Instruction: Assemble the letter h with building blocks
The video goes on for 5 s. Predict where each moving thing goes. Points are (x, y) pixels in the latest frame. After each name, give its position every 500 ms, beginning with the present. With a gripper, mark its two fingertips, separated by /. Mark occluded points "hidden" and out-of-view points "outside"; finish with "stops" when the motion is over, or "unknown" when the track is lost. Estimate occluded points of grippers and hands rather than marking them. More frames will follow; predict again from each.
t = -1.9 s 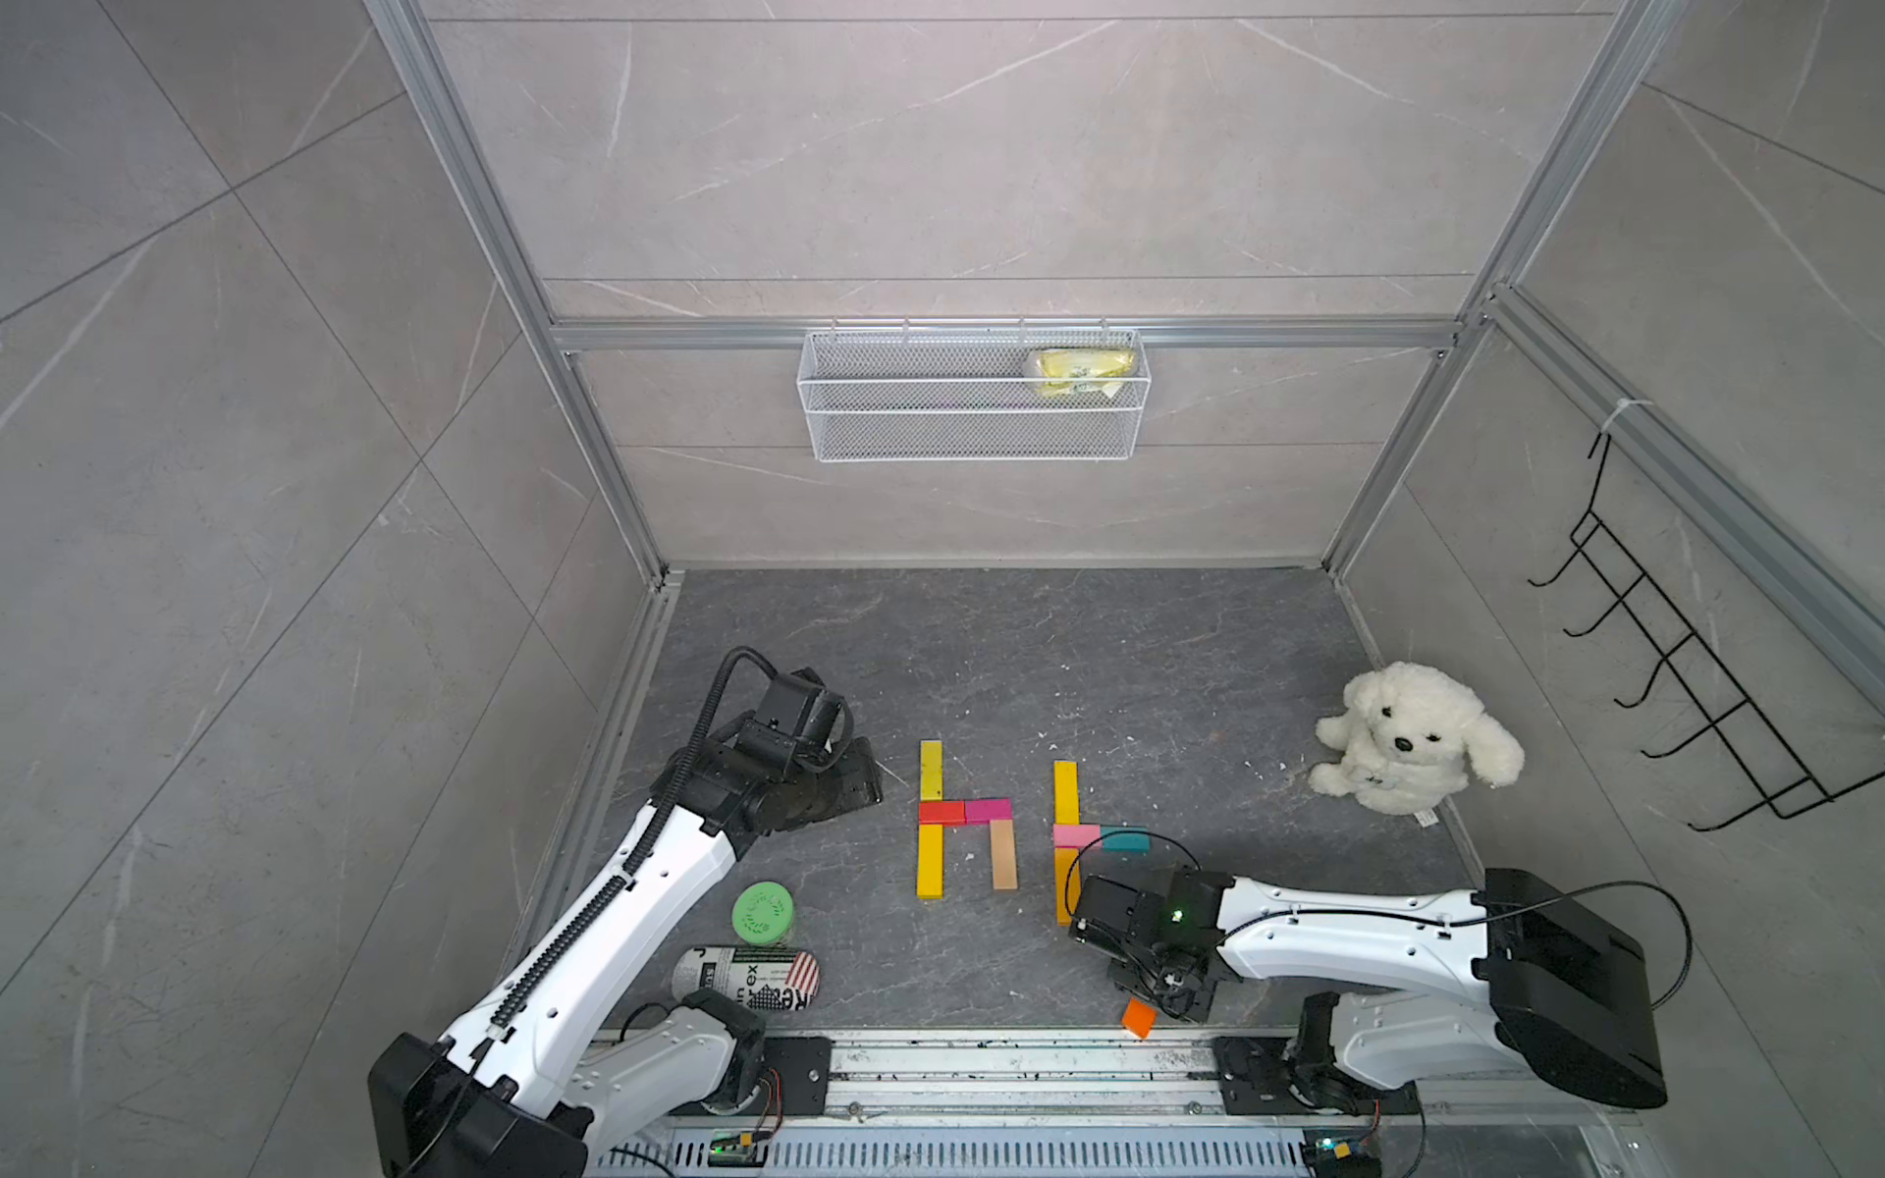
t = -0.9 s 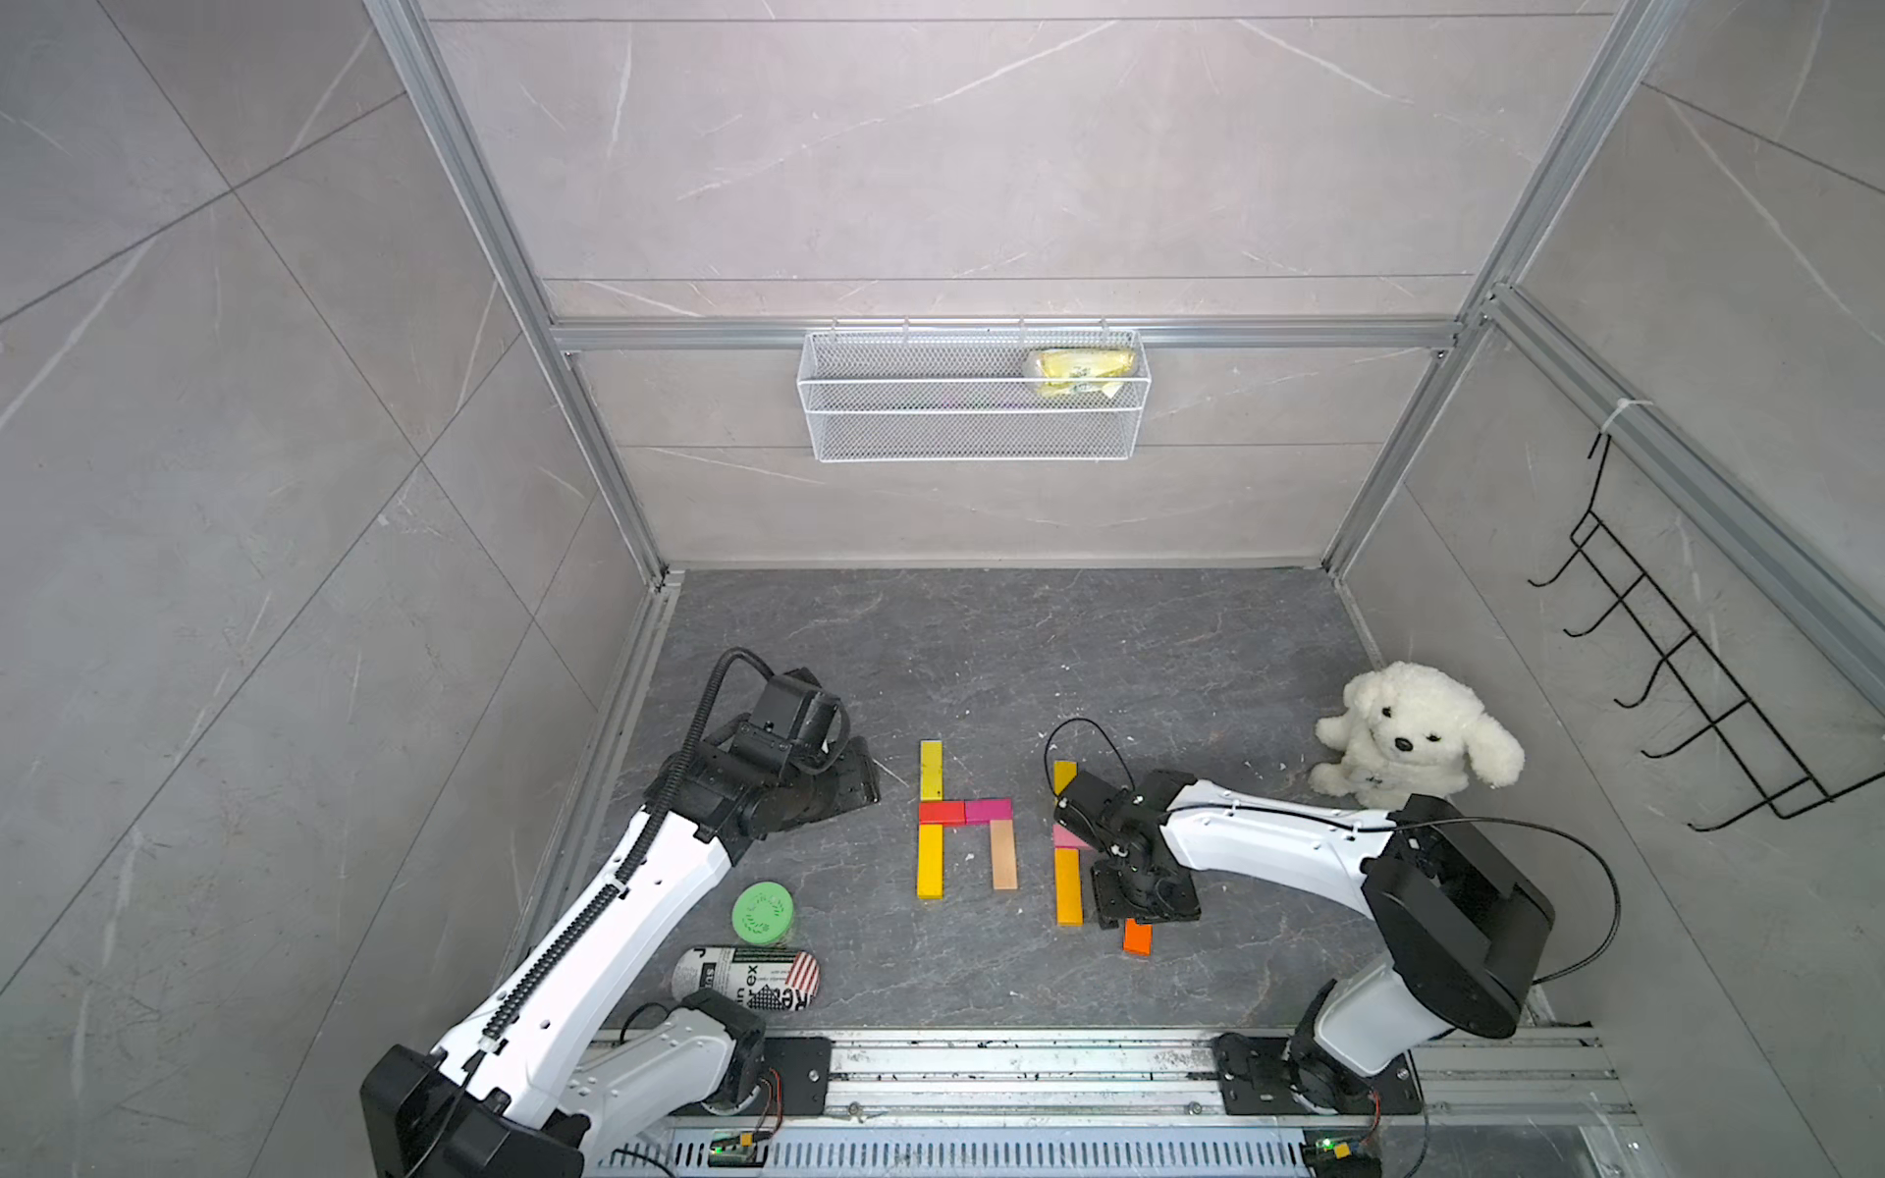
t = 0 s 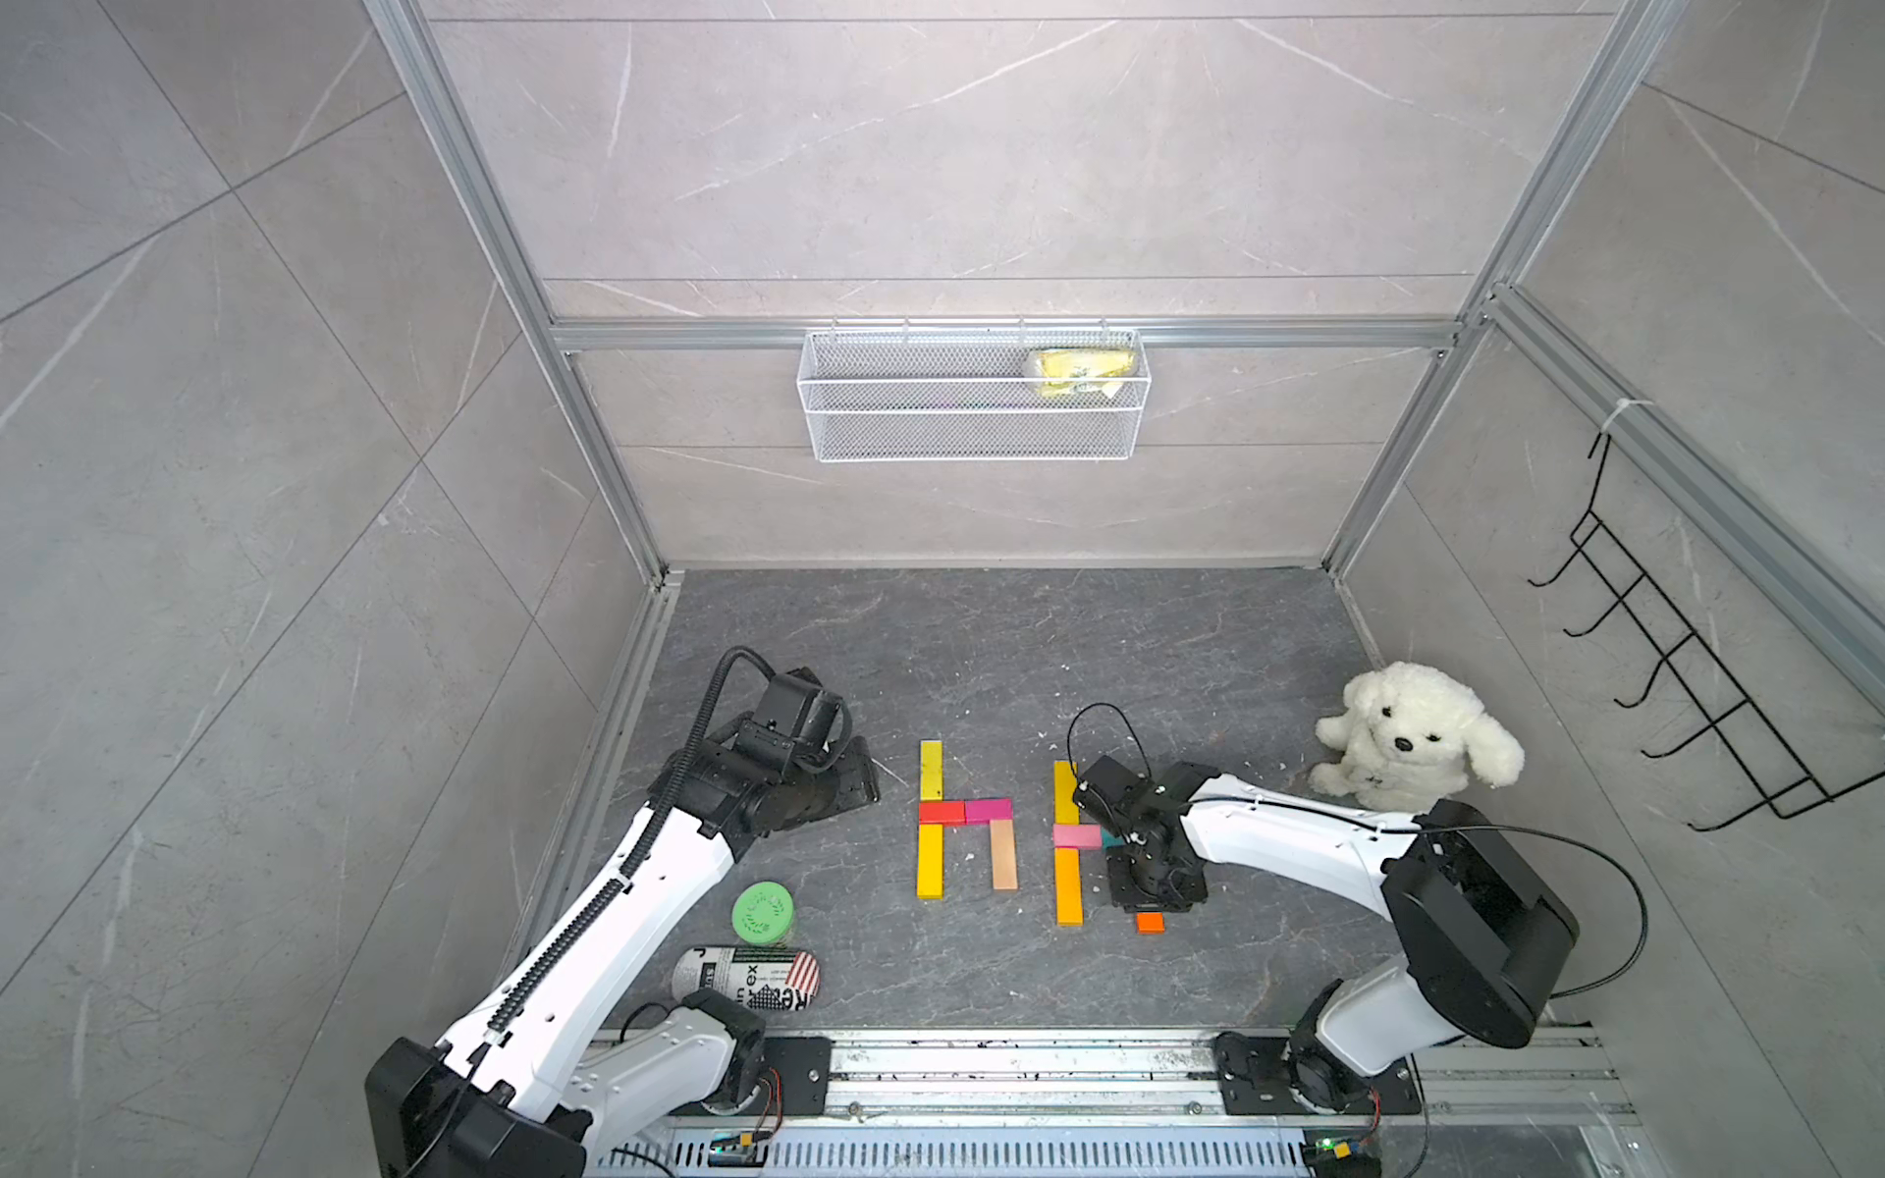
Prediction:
robot's right gripper: (1135, 904)/(1157, 903) (1133, 902)/(1155, 902) (1130, 900)/(1153, 901) (1127, 894)/(1149, 894) (1128, 893)/(1150, 894) (1121, 894)/(1161, 896) (1105, 822)/(1157, 826) (1125, 783)/(1172, 791) (1122, 801)/(1167, 807) (1126, 817)/(1171, 823) (1126, 821)/(1170, 827)

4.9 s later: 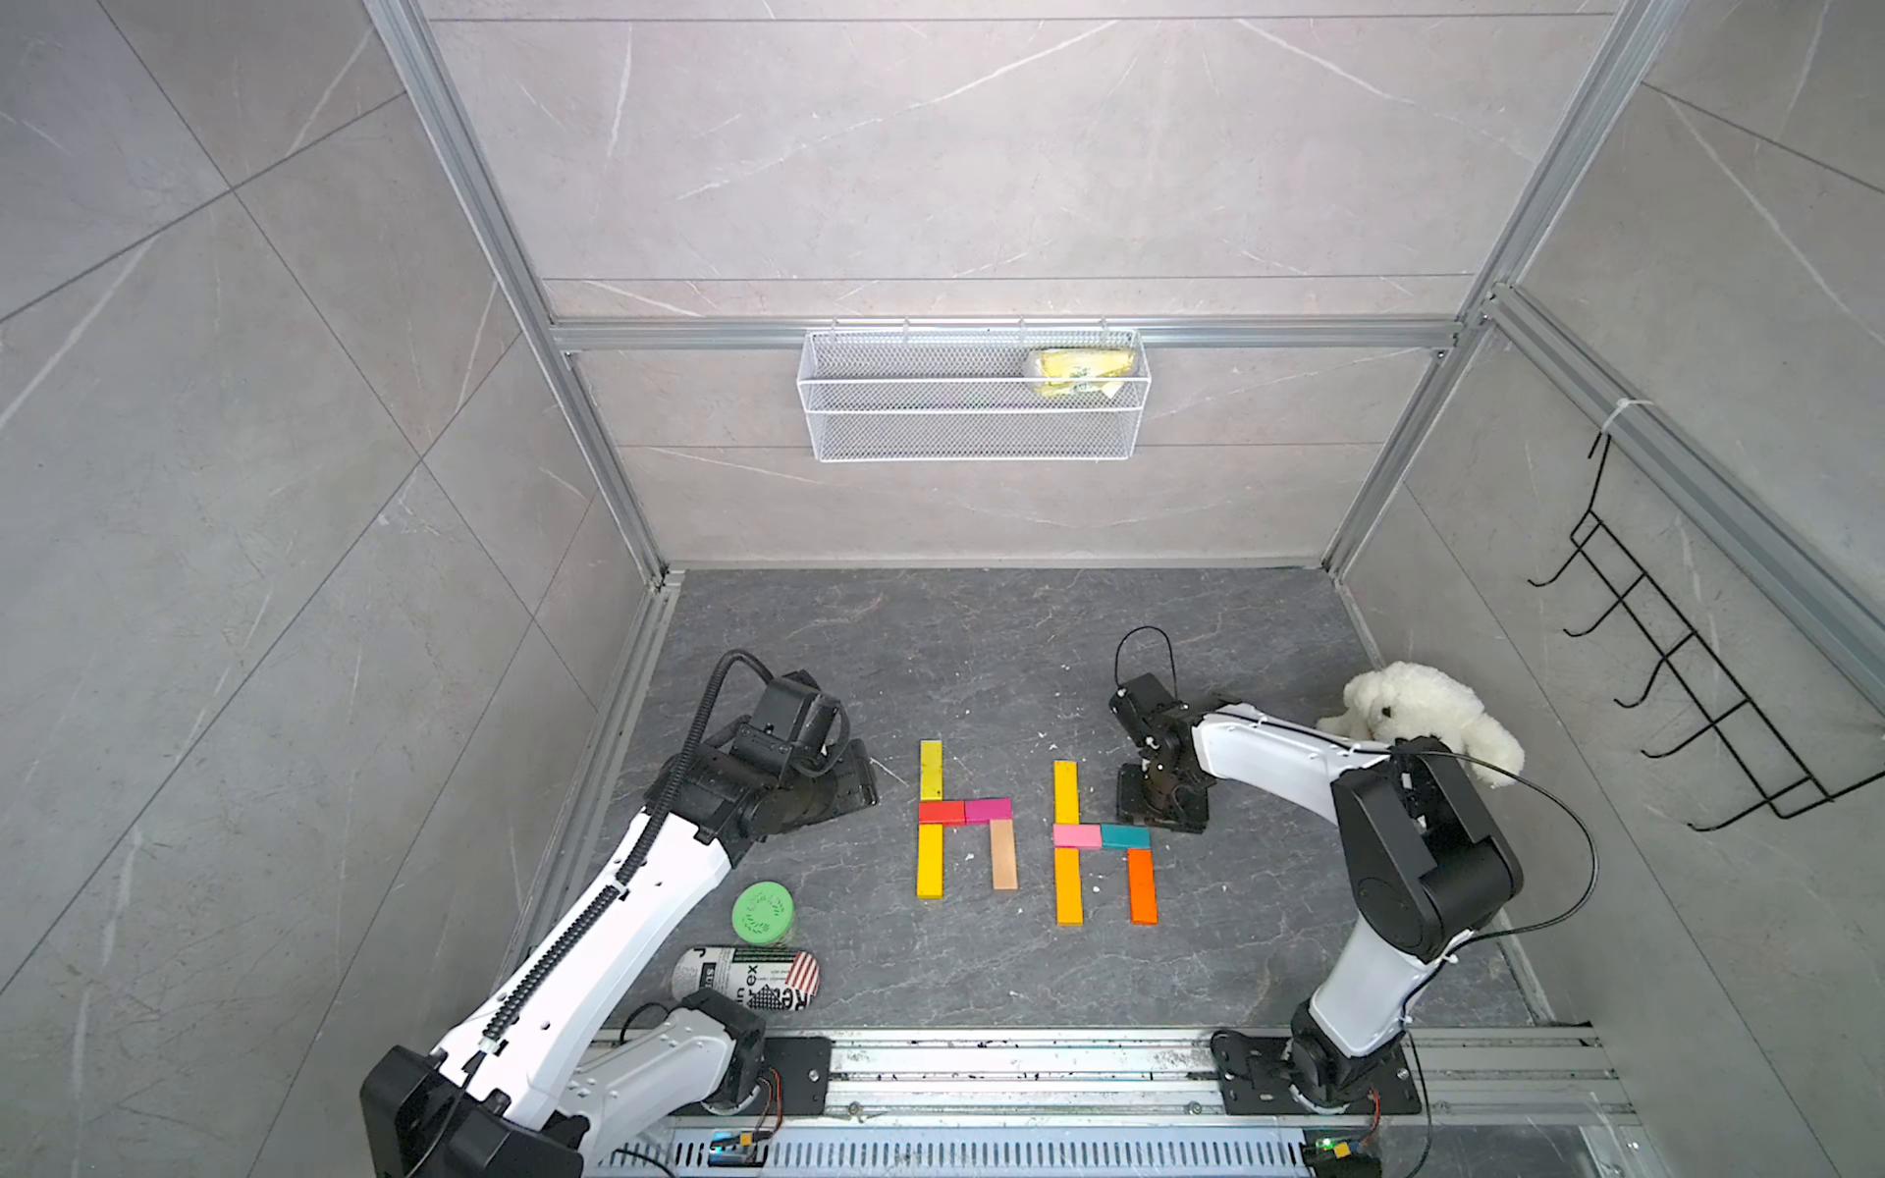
robot's left gripper: (822, 792)/(872, 776) (822, 793)/(872, 777) (823, 793)/(872, 777) (823, 793)/(872, 777) (821, 770)/(876, 752) (723, 704)/(809, 691) (636, 787)/(710, 755) (669, 773)/(741, 747) (693, 757)/(764, 740) stops
robot's right gripper: (1127, 821)/(1171, 827) (1124, 815)/(1170, 821) (1113, 816)/(1162, 819) (1109, 820)/(1158, 823) (1121, 738)/(1177, 746) (1177, 756)/(1236, 767) (1255, 776)/(1335, 806) (1217, 772)/(1294, 780) (1196, 734)/(1264, 737) (1196, 722)/(1263, 724) (1183, 721)/(1248, 717)

